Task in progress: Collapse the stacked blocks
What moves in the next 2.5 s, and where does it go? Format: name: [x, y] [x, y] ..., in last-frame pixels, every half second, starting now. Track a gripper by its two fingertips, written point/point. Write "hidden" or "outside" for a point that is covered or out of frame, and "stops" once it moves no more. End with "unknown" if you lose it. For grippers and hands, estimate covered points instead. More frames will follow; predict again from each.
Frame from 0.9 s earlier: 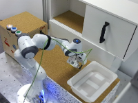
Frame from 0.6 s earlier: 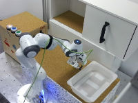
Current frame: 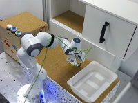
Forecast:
gripper: [76, 60]/[76, 60] [67, 54]/[67, 54] [67, 52]/[67, 52] [70, 53]/[66, 52] [72, 54]/[65, 51] [72, 54]/[65, 51]

